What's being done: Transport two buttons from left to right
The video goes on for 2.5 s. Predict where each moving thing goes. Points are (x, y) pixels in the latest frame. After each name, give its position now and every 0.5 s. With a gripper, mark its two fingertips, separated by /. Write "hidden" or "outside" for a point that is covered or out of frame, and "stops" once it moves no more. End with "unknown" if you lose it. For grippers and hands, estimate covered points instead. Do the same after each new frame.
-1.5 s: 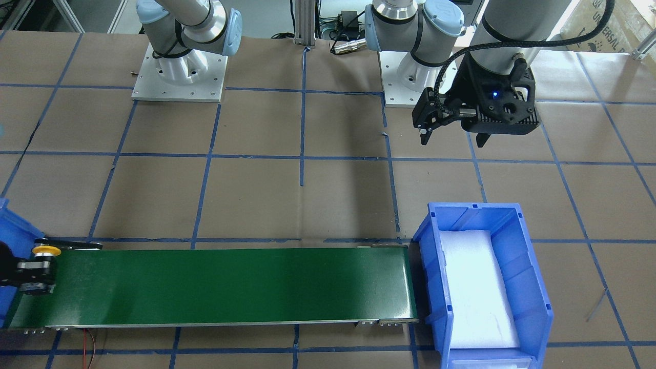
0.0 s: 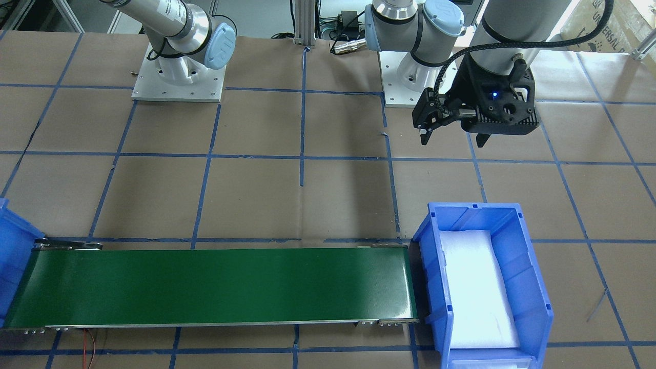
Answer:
robot's right gripper: outside outside (100, 225)/(41, 229) (219, 181)/(165, 184) (206, 157)/(153, 159) (203, 158)/(152, 159)

